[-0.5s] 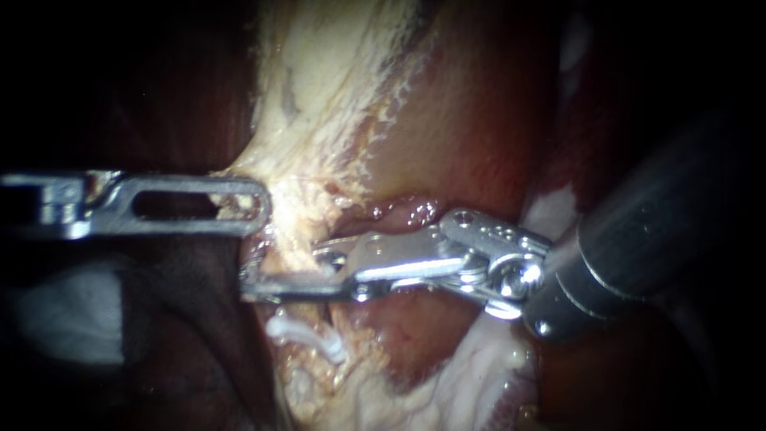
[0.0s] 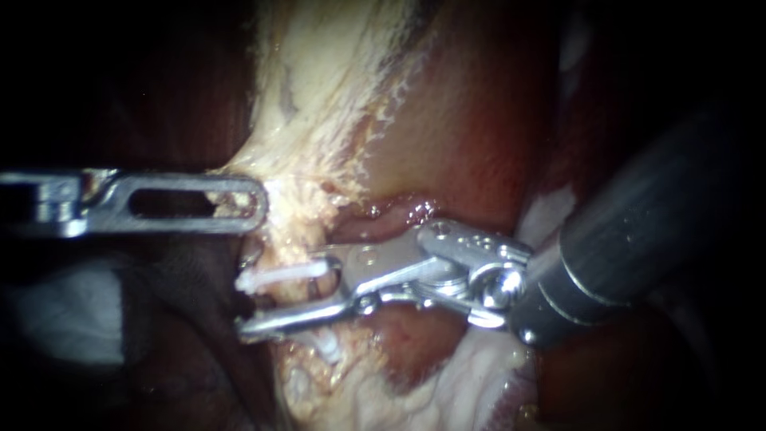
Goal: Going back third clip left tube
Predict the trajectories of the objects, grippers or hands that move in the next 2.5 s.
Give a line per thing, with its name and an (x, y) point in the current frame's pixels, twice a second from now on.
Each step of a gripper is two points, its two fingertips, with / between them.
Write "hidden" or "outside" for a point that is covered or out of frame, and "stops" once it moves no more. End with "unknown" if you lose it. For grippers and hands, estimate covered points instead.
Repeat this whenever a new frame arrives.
white surgical clip: (283, 275) (281, 265) (283, 269) (296, 270) (309, 270) (322, 271)
pale gallbladder with duct: (318, 141) (318, 141) (312, 139) (323, 140) (333, 140) (343, 141)
left gripper: (263, 205)/(260, 198) (266, 213)/(261, 206) (255, 202)/(251, 195) (275, 206)/(271, 200) (296, 210)/(290, 204) (316, 214)/(310, 208)
right gripper: (237, 329)/(248, 261) (242, 324)/(243, 247) (330, 338)/(306, 257) (388, 328)/(367, 242) (446, 318)/(428, 227) (504, 308)/(488, 212)

